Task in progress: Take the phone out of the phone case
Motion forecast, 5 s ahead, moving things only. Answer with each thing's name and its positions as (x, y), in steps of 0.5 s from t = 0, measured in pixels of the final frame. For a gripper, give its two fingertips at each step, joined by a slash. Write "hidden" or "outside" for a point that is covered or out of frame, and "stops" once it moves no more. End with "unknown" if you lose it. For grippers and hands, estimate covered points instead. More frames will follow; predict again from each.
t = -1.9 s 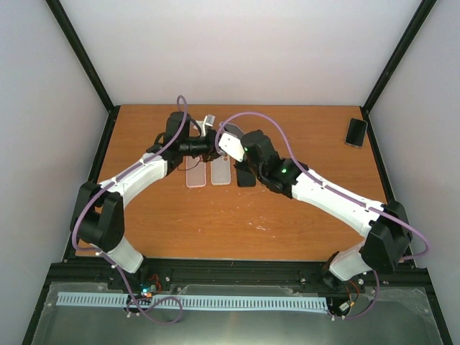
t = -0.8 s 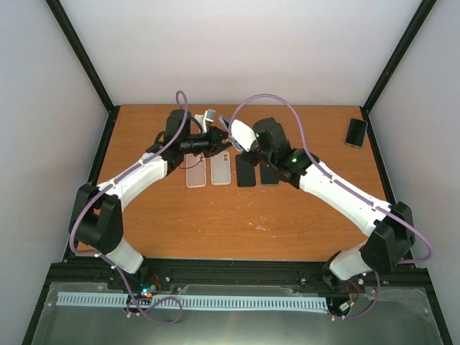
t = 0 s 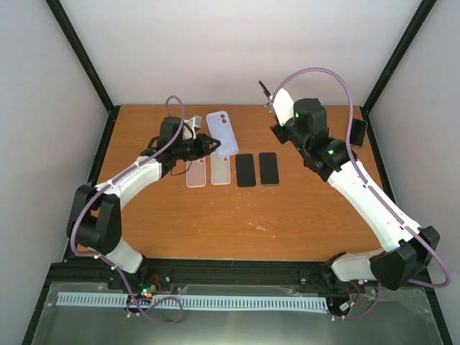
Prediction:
lavender phone case: (222, 134) (189, 139) (177, 160) (173, 172) stops
black phone: (271, 98) (267, 110) (265, 112) (265, 114) (265, 114) (265, 115) (265, 115) (265, 115) (263, 113) (262, 111) (254, 119)
robot's left gripper: (218, 144)/(220, 143) (185, 149)/(186, 148) (168, 169)/(170, 168) (167, 181)/(169, 180) (166, 181)/(167, 180) (162, 179)/(167, 177) (153, 176)/(164, 171) (147, 145)/(162, 138) (166, 119)/(179, 113) (194, 113)/(204, 108) (207, 112)/(213, 105)
robot's right gripper: (279, 109)/(280, 108) (276, 119)/(277, 118) (275, 122)/(276, 120) (275, 123)/(277, 122) (275, 123)/(277, 122) (275, 124)/(277, 123) (275, 124)/(277, 123) (277, 122)/(278, 121) (273, 121)/(275, 120) (269, 121)/(270, 119) (261, 130)/(262, 129)

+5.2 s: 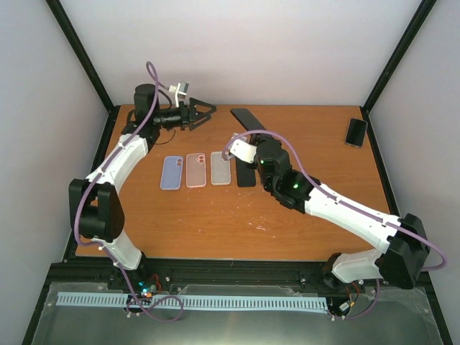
black phone: (249, 124) (244, 126) (239, 129) (234, 130) (233, 128) (233, 127) (232, 127) (234, 135) (238, 144) (244, 151) (247, 154)
robot's left gripper: (211, 117)/(216, 109) (220, 125)/(224, 117) (223, 133)/(225, 127) (227, 130)/(227, 129) (228, 130)/(228, 129) (227, 121)/(227, 120) (226, 123)/(226, 123) (227, 131)/(227, 132) (233, 139)/(233, 141) (240, 147)/(239, 149) (242, 150)/(242, 151)
robot's right gripper: (254, 133)/(255, 132) (241, 150)/(241, 149) (238, 145)/(239, 144) (236, 146)/(236, 145) (238, 149)/(240, 140) (246, 153)/(254, 137) (261, 143)/(280, 119) (262, 150)/(284, 125) (255, 155)/(269, 140) (250, 157)/(257, 149) (251, 155)/(254, 151)

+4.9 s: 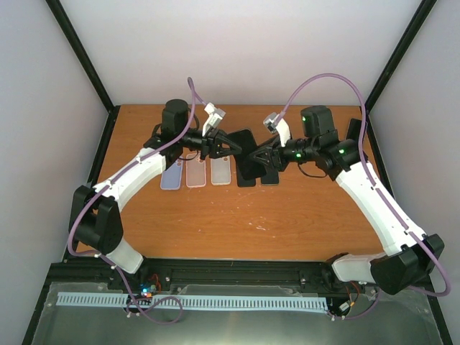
black phone: (247, 154) (247, 154) (249, 153) (259, 152) (274, 151) (285, 153) (290, 159) (295, 166) stops
robot's left gripper: (242, 149)/(242, 151) (242, 150)/(241, 151) (244, 144)/(241, 151) (244, 133)/(244, 147) (242, 130)/(245, 143) stops
robot's right gripper: (251, 155)/(255, 151) (252, 154)/(253, 152) (254, 153)/(255, 152) (264, 152)/(265, 151) (278, 151)/(280, 151) (290, 153)/(291, 153) (300, 163)/(302, 163) (298, 167)/(299, 167) (297, 165)/(298, 165) (296, 163)/(298, 165) (295, 163)/(304, 167)

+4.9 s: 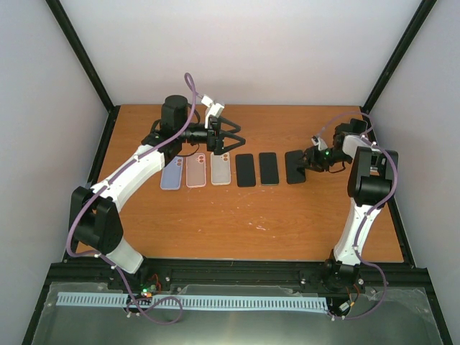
phone in clear case: (356, 133) (356, 133) hidden (356, 133) (356, 133) (356, 133) (356, 133) (355, 133) (355, 132) (352, 139) (347, 156)
robot's right gripper: (295, 163)/(302, 167) (296, 158)/(312, 164) (314, 141)/(337, 144) (327, 137)/(352, 139) (338, 134)/(362, 139) (342, 140)/(365, 147) (343, 146)/(365, 153) (344, 136)/(365, 143) (342, 135)/(360, 140) (340, 142)/(358, 145) (334, 162)/(353, 163)

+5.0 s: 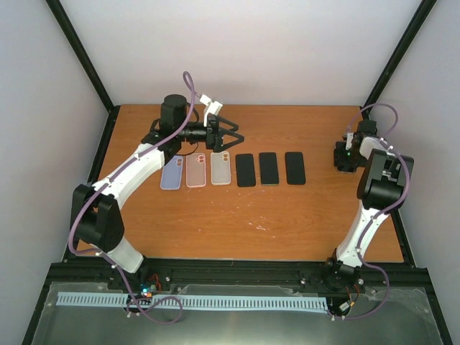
phone in clear case: (346, 157) (345, 162) (344, 165) (346, 166) (346, 165) (341, 157) (318, 150) (289, 148) (268, 149) (257, 154) (254, 162)
robot's left gripper: (238, 128)/(243, 139) (235, 128)/(240, 138) (231, 127)/(237, 138) (230, 127)/(236, 138) (230, 127)/(236, 138) (229, 129)/(236, 138) (229, 136)/(238, 140) (231, 137)/(239, 138) (239, 138)/(243, 139) (243, 141)/(243, 141) (239, 149)/(239, 150)
robot's right gripper: (334, 164)/(352, 164) (331, 169)/(354, 168) (333, 165)/(352, 165) (334, 168)/(353, 168) (336, 164)/(355, 164) (332, 158)/(352, 157) (311, 153)/(330, 148) (271, 155)/(289, 144) (252, 159)/(268, 145) (249, 158)/(266, 142) (257, 161)/(276, 142)

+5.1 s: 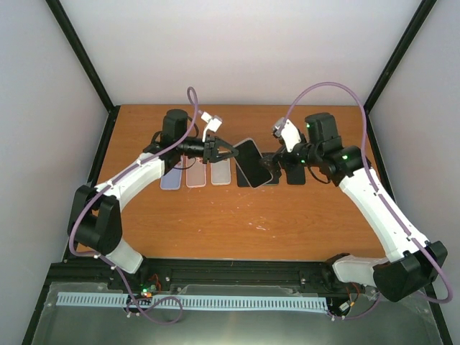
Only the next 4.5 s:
phone in clear case: (253, 163) (252, 174) (253, 180) (253, 184) (259, 161) (262, 148) (262, 147) (264, 146) stops
robot's left gripper: (238, 152)/(239, 153) (240, 163)/(240, 164) (243, 168)/(242, 170) (244, 168)/(243, 172) (240, 151)/(238, 164) (243, 164)/(240, 174) (243, 164)/(242, 171) (244, 164)/(243, 168) (244, 162)/(244, 164) (241, 155)/(242, 157)
robot's right gripper: (260, 162)/(279, 143) (257, 173)/(266, 158) (252, 177)/(256, 169) (251, 176)/(252, 175) (259, 155)/(260, 154) (268, 135)/(268, 134) (268, 136)/(268, 136) (269, 136)/(269, 135) (269, 135)/(270, 134) (268, 139)/(268, 138)

